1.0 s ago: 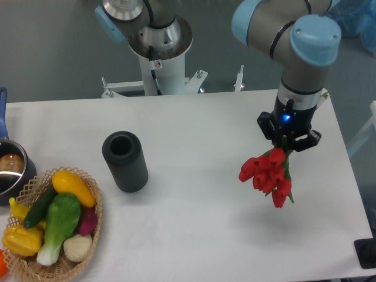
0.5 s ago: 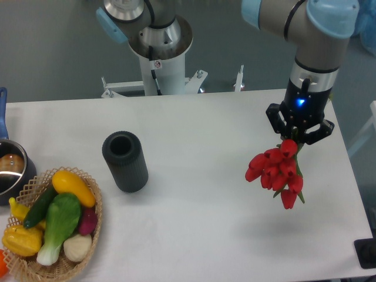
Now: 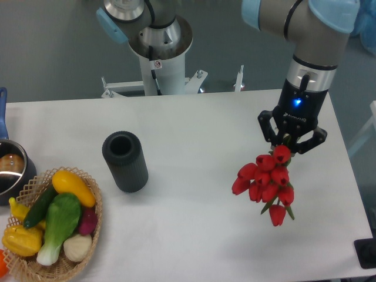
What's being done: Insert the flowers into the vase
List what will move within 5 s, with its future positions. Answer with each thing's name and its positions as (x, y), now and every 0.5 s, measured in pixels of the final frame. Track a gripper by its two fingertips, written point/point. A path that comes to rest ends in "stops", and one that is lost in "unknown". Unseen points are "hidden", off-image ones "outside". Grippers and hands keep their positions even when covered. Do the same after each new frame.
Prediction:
red tulip bouquet: (267, 180) (236, 193) (222, 159) (193, 120) (146, 86) (114, 82) (105, 91) (104, 100) (105, 112) (106, 124) (107, 136)
gripper: (279, 161)/(279, 161) (248, 180)/(248, 180) (233, 149)/(233, 149) (208, 125)/(208, 125) (156, 88)/(156, 88) (123, 89)/(123, 89) (114, 97)/(114, 97) (114, 105)/(114, 105) (114, 111)/(114, 111) (114, 125)/(114, 125) (121, 142)/(116, 135)

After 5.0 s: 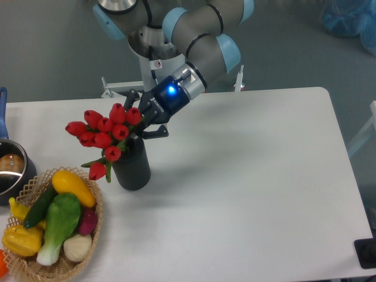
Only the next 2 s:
red tulip bouquet: (107, 136) (112, 136) (117, 135) stops
gripper: (121, 142)/(116, 135) (139, 152)/(116, 124) (162, 148)/(137, 124) (216, 129)/(184, 111) (282, 132)/(247, 120)

